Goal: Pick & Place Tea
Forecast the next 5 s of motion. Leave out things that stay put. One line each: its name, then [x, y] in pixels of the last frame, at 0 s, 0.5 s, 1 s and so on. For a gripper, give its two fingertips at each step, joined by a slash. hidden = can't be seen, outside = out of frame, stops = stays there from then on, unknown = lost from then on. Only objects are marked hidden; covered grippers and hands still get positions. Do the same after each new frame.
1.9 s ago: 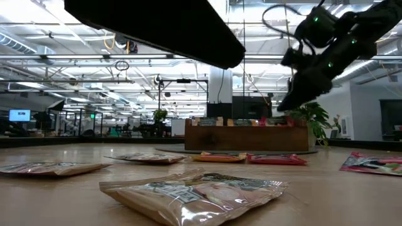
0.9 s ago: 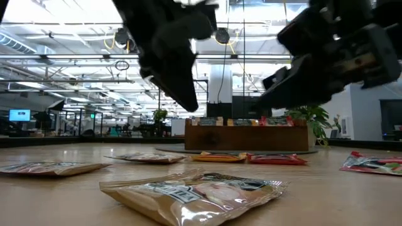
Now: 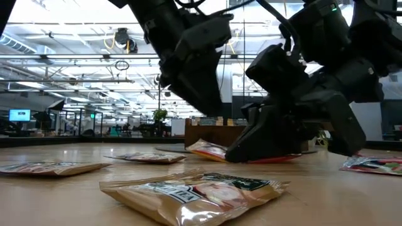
orange tea packet: [212, 152] [212, 152] [212, 152] [211, 152] [212, 141] [216, 107] [224, 79] [234, 98] [239, 98] [243, 97] [251, 104]
robot's left gripper: [209, 116]/[220, 114] [192, 136]/[209, 134] [197, 146]/[215, 141] [211, 152]/[221, 149] [220, 145]/[220, 145] [226, 82]/[226, 82] [236, 56]/[236, 56] [246, 71]/[246, 71] [250, 72]/[250, 72] [252, 77]/[252, 77] [252, 84]/[252, 84]
robot's right gripper: [230, 172]/[230, 172] [245, 191]/[245, 191] [249, 194]/[249, 194] [248, 192]/[248, 192] [246, 180]/[245, 180] [271, 96]/[263, 96] [284, 65]/[267, 74] [279, 59]/[261, 71] [268, 66]/[252, 78] [254, 75]/[243, 84] [253, 85]/[252, 85]

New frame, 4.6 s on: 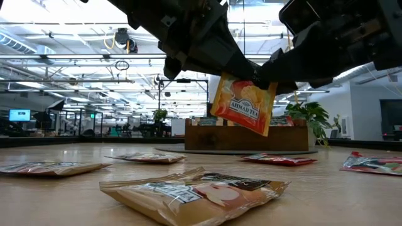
orange tea packet: [244, 97] [252, 105] [257, 112] [248, 114] [243, 118] [243, 125] [242, 129] [242, 129] [242, 129] [242, 129] hidden
robot's left gripper: [252, 78]/[252, 78] [251, 83]/[253, 82] [247, 74]/[256, 58] [228, 64]/[236, 52] [215, 81]/[219, 75] [215, 81]/[219, 74] [166, 59]/[172, 54] [125, 85]/[134, 80] [125, 125]/[135, 126] [113, 129]/[126, 132] [106, 131]/[120, 134]
robot's right gripper: [253, 77]/[245, 83] [253, 89]/[253, 89] [263, 92]/[263, 92] [248, 75]/[248, 75] [244, 115]/[244, 115] [245, 119]/[245, 119] [239, 90]/[237, 89] [236, 87]/[229, 87] [190, 132]/[189, 131] [179, 129]/[179, 129] [156, 155]/[156, 155]

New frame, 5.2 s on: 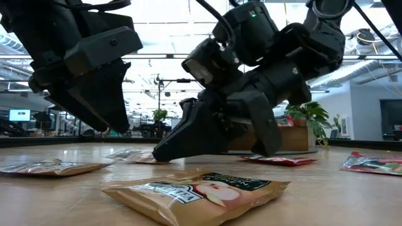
tan tea packet: [142, 156] [143, 157] [152, 157] [157, 156] [153, 152] [149, 147] [166, 126] [198, 94] [229, 62] [242, 70] [266, 77]
robot's left gripper: [105, 131]/[123, 134] [113, 135]/[134, 143] [138, 159]/[155, 164] [140, 168]/[151, 172] [148, 168]/[150, 169] [148, 149]/[148, 149] [185, 103]/[185, 103] [227, 36]/[228, 36] [235, 53]/[235, 53] [238, 51]/[240, 50] [232, 44]/[244, 39]
robot's right gripper: [161, 171]/[161, 171] [194, 206]/[194, 206] [207, 211]/[207, 211] [215, 216]/[215, 216] [216, 217]/[216, 217] [224, 197]/[221, 196] [247, 91]/[237, 101] [255, 38]/[240, 62] [246, 40]/[236, 63] [243, 54]/[242, 56] [274, 89]/[273, 89]

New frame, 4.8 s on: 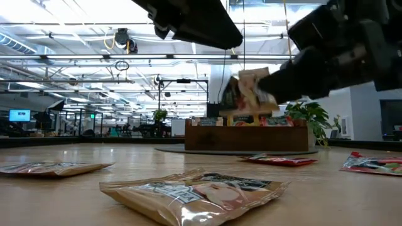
tan tea packet: [248, 93] [294, 52] [284, 56] [271, 66] [262, 69] [248, 66] [237, 70] [232, 76] [231, 79] [262, 62] [273, 35]
robot's left gripper: [235, 46]/[243, 44] [233, 54]/[254, 39] [254, 65]/[279, 37] [258, 73]/[265, 69] [253, 71]/[254, 70] [238, 67]/[238, 67] [227, 74]/[227, 74] [228, 76]/[228, 76] [228, 77]/[228, 77] [204, 42]/[216, 34] outside
robot's right gripper: [254, 86]/[253, 86] [307, 48]/[306, 48] [297, 52]/[296, 52] [281, 65]/[280, 65] [272, 74]/[271, 74] [271, 88]/[265, 88] [266, 54]/[251, 65] [250, 66]/[241, 74] [247, 71]/[246, 71] [288, 34]/[288, 34] outside

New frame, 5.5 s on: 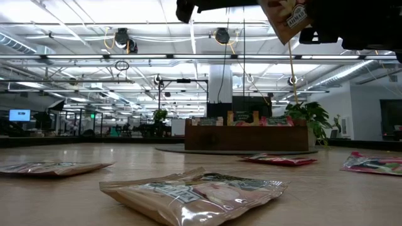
tan tea packet: [284, 8] [258, 33] [232, 59] [232, 68] [233, 70] [226, 86] [216, 101] [219, 95] [222, 89] [223, 88] [213, 90]
robot's left gripper: outside [266, 2]/[266, 2] [219, 48]/[219, 48] [216, 58]/[216, 58] [219, 57]/[219, 57] [211, 74]/[211, 74] [199, 96]/[199, 96] [214, 79]/[214, 79] [211, 81]/[211, 81] [186, 65]/[188, 62] [132, 26]/[131, 16]
robot's right gripper: [303, 7]/[302, 7] [303, 20]/[300, 20] [289, 32]/[275, 43] [253, 33]/[241, 49] [246, 44]/[231, 64] [231, 45]/[219, 62] [229, 59]/[217, 70] [223, 70]/[213, 78] [216, 86]/[214, 87] [218, 91]/[218, 91] [205, 72]/[205, 72]

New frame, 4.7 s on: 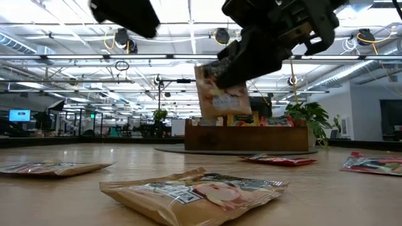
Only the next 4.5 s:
tan tea packet: [222, 89] [207, 90] [208, 115] [208, 125] [208, 132] stops
red tea packet: [278, 160] [278, 160] [278, 160] [278, 160] [278, 160] [278, 160] [278, 160] [274, 158] [267, 157] [251, 158]
robot's left gripper: [157, 40]/[159, 33] [148, 64]/[148, 63] [167, 89]/[166, 88] [167, 89]/[166, 89] [165, 92]/[164, 91] [194, 90]/[194, 89] [251, 125]/[261, 120] [227, 145]/[258, 132] [222, 149]/[251, 138] [225, 164]/[253, 153]
robot's right gripper: [214, 84]/[213, 84] [202, 86]/[202, 86] [204, 112]/[204, 112] [202, 121]/[202, 121] [214, 79]/[211, 80] [281, 86]/[280, 87] [293, 142]/[293, 142] [277, 162]/[277, 162] [285, 180]/[285, 180] [279, 196]/[279, 196]

